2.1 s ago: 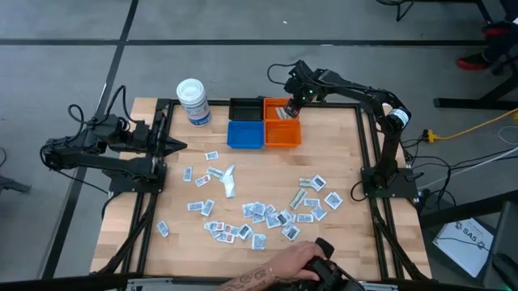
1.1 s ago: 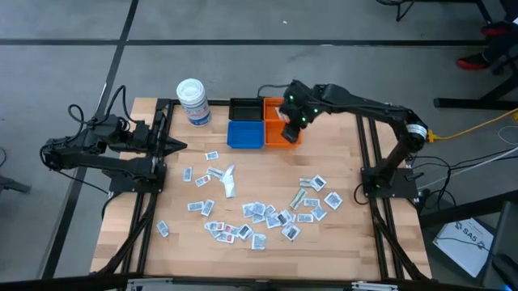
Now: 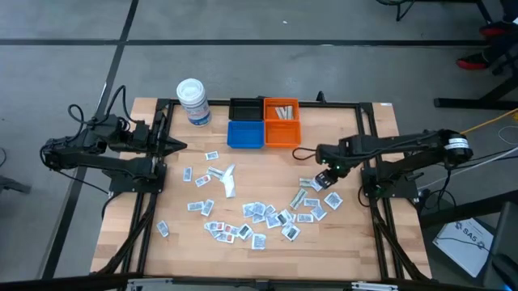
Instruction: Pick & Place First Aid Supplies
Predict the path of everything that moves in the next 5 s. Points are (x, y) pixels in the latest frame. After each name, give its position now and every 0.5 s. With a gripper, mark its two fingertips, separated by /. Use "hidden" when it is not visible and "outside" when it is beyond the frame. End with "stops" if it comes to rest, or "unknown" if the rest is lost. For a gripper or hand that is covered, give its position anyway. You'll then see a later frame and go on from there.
white packet with dark label: (318, 183) (318, 183) (317, 183) (316, 183) (310, 180) (295, 172) (287, 159) (283, 142) (287, 133) (289, 136) (287, 139)
robot's right gripper: (325, 181)/(329, 177) (321, 184)/(326, 182) (317, 185)/(322, 183) (320, 184)/(321, 183) (314, 182)/(314, 182) (301, 170)/(301, 170) (292, 158)/(292, 158) (289, 138)/(289, 138) (292, 131)/(292, 130) (291, 129)/(292, 128) (291, 128)/(294, 125)

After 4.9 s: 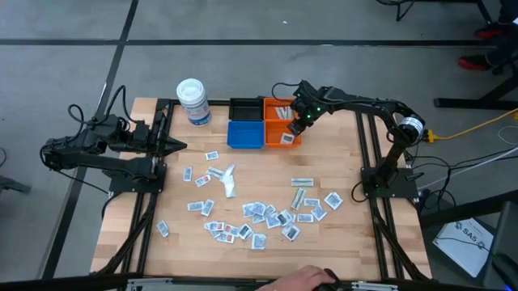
robot's right gripper: (291, 129)/(294, 126) (294, 129)/(297, 125) (304, 150)/(308, 145) (315, 187)/(319, 182) (330, 201)/(335, 197) (335, 203)/(340, 199) (333, 206)/(338, 202) (333, 205)/(336, 203) (329, 205)/(331, 204) (317, 195)/(318, 193) (317, 187)/(317, 187)

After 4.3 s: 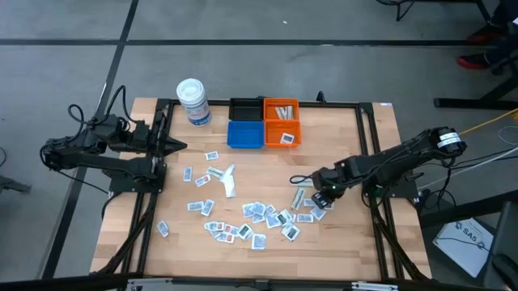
white square wipe packet: (319, 213) (319, 213) (319, 213) (319, 213) (318, 213) (310, 203) (305, 197) hidden (279, 157) (273, 170) (273, 167)
robot's right gripper: (322, 202)/(323, 201) (316, 186)/(317, 185) (318, 194)/(322, 190) (317, 203)/(321, 198) (314, 207)/(318, 203) (315, 203)/(315, 203) (308, 178)/(308, 178) (303, 140)/(303, 140) (283, 148)/(283, 148) (275, 172)/(275, 172) (276, 170)/(276, 170)

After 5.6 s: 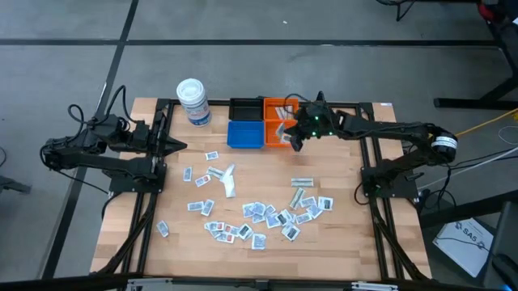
robot's right gripper: (284, 130)/(284, 130) (287, 129)/(287, 129) (290, 126)/(292, 124) (295, 139)/(298, 135) (303, 158)/(305, 153) (315, 189)/(313, 183) (326, 202)/(326, 196) (328, 208)/(328, 197) (326, 208)/(326, 198) (326, 205)/(326, 199) (325, 204)/(325, 200)

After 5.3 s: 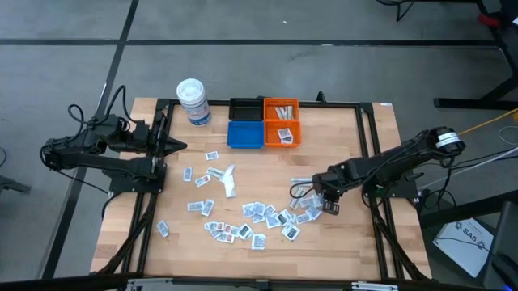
white packet with dark label: (319, 200) (318, 200) (319, 200) (318, 199) (318, 198) (313, 194) (302, 185) (294, 169) (290, 150) (286, 131) (287, 132)
robot's right gripper: (322, 200)/(322, 199) (320, 197)/(320, 196) (322, 199)/(322, 193) (321, 200)/(321, 194) (321, 196)/(321, 196) (318, 194)/(318, 194) (305, 185)/(305, 185) (296, 162)/(296, 162) (289, 137)/(289, 137) (289, 129)/(289, 129) (289, 130)/(290, 127)

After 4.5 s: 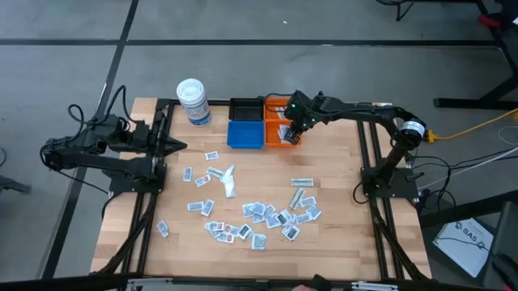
long wrapped bandage: (302, 182) (302, 182) (302, 182) (302, 182) (302, 182) (302, 182) (302, 182) (303, 180) (306, 180) (299, 179) (287, 158)
robot's right gripper: (289, 129)/(289, 129) (289, 130)/(290, 127) (287, 128)/(292, 122) (295, 137)/(298, 129) (303, 159)/(304, 149) (309, 183)/(308, 174) (308, 188)/(308, 179) (307, 186)/(307, 180) (307, 183)/(307, 183) (300, 184)/(300, 184) (283, 164)/(283, 164)

